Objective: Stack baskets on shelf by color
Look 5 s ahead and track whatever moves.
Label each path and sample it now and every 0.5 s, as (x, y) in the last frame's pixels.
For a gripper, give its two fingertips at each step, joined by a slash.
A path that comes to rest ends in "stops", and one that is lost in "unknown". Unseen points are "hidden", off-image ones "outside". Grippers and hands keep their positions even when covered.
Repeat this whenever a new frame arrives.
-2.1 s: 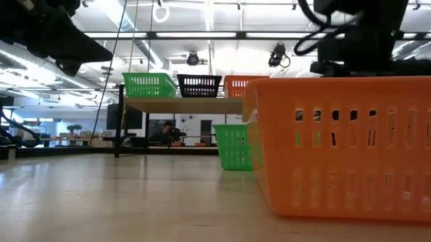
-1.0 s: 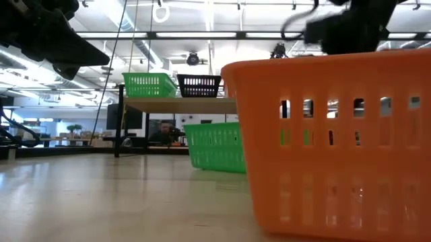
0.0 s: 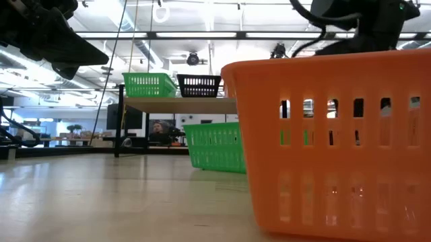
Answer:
orange plastic basket: (350, 145) (355, 145) (359, 144) stops
black plastic basket: hidden hidden (215, 13) (197, 22) (193, 52) (201, 63) (203, 74) (201, 84) stops
robot's right gripper: (344, 140)/(342, 139) (300, 58)/(299, 58) (231, 16)/(231, 16) (204, 27)/(204, 27) (199, 54)/(199, 54) (211, 65)/(211, 65) (210, 64)/(210, 64) (210, 62)/(211, 62) (214, 72)/(214, 71) (207, 78)/(208, 78) (201, 74)/(203, 74)

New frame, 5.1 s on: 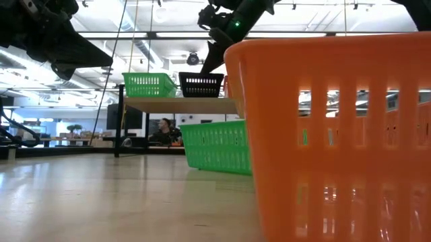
robot's right gripper: (201, 74)/(203, 74) (201, 73)/(202, 74) (200, 73)/(201, 73) (195, 68)/(196, 69) (197, 67)/(198, 67) (195, 76)/(195, 76) (186, 81)/(187, 81) (182, 77)/(182, 78) (186, 56)/(187, 56) (224, 28)/(223, 35) (294, 29)/(286, 41)

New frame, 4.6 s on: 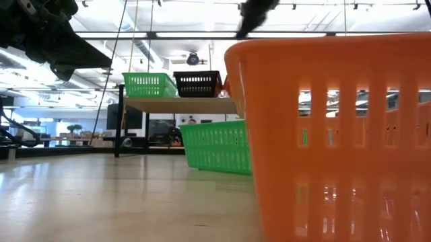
orange plastic basket: (360, 144) (360, 144) (360, 144) (360, 144) (360, 144) (360, 144) (360, 140) (353, 137) (331, 145) (330, 124) (336, 100)
green plastic basket: (237, 147) (237, 147) (237, 147) (237, 147) (237, 147) (237, 147) (237, 147) (240, 147) (253, 147) (261, 147) (259, 146)
robot's left gripper: (111, 64)/(111, 63) (109, 69)/(109, 68) (108, 69)/(108, 68) (107, 69)/(107, 68) (107, 73)/(106, 72) (107, 74)/(107, 73) (106, 76)/(106, 75) stops
robot's right gripper: (242, 33)/(240, 39) (305, 32)/(295, 44) (333, 60)/(318, 76) (376, 59)/(349, 79) outside/(380, 75) outside/(423, 74) outside/(409, 73) outside/(411, 137) (403, 160)/(385, 157) (386, 123)/(385, 123) (390, 106)/(389, 106)

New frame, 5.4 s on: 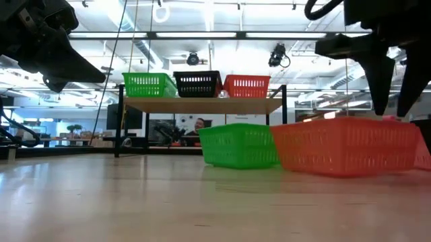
orange plastic basket: (345, 147) (345, 148) (342, 147) (340, 148) (339, 148) (332, 138) (322, 87) (305, 43) (266, 43) (249, 61) (246, 66)
green plastic basket: (245, 146) (245, 146) (245, 146) (245, 146) (245, 146) (243, 146) (233, 146) (224, 147) stops
robot's left gripper: (105, 79)/(105, 79) (105, 79)/(104, 79) (103, 88)/(103, 88) (107, 93)/(107, 92) (109, 90)/(108, 89) (109, 88)/(109, 86) (109, 87)/(109, 86) (109, 87)/(109, 85) (111, 83)/(110, 82) (115, 67)/(115, 66) (116, 67)/(115, 66)
robot's right gripper: (402, 116)/(383, 115) (308, 66)/(303, 77) (306, 122)/(307, 124) (297, 118)/(298, 124) (295, 128)/(297, 133) (324, 145)/(322, 144) (347, 116)/(346, 116) (304, 29)/(304, 29) (274, 44)/(274, 43) (254, 60)/(253, 60) (251, 64)/(251, 64)

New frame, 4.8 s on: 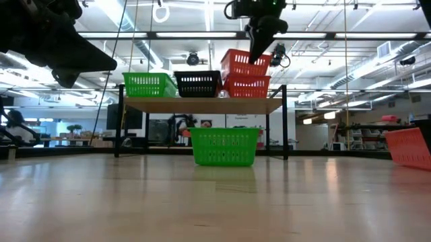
orange plastic basket: (246, 66) (247, 67) (251, 69) (253, 69) (254, 70) (253, 81) stops
robot's left gripper: (116, 67)/(115, 66) (116, 66)/(116, 66) (116, 66)/(116, 66) (116, 66)/(116, 66) (116, 66)/(116, 65) (116, 67)/(116, 65) (116, 67)/(116, 65) (116, 66)/(116, 64) (124, 21)/(123, 18) outside outside
robot's right gripper: (250, 63)/(250, 63) (252, 65)/(251, 65) (254, 66)/(254, 66) (253, 65)/(253, 65) (255, 66)/(254, 66) (256, 66)/(255, 66) (250, 50)/(249, 52) (275, 56)/(269, 59) (303, 100)/(294, 100) (321, 123)/(311, 122) (330, 121)/(318, 121)

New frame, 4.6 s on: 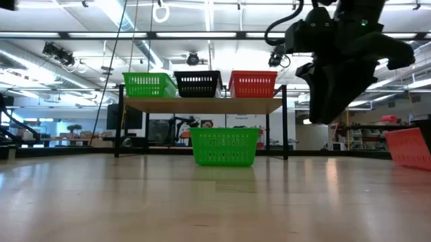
green plastic basket: hidden hidden hidden hidden hidden hidden hidden (81, 50) (143, 21) (150, 46) (153, 63)
robot's left gripper: outside outside outside outside outside outside outside (96, 49)/(96, 49) (148, 21)/(148, 21) (150, 51)/(150, 51) (150, 68)/(150, 68)
robot's right gripper: (325, 123)/(314, 123) (331, 120)/(318, 120) (344, 114)/(329, 116) (333, 107)/(320, 109) (333, 106)/(320, 109) (332, 106)/(319, 108) (325, 102)/(312, 106) (315, 105)/(305, 106) (309, 108)/(298, 108) (294, 113)/(285, 111) (291, 120)/(283, 117)

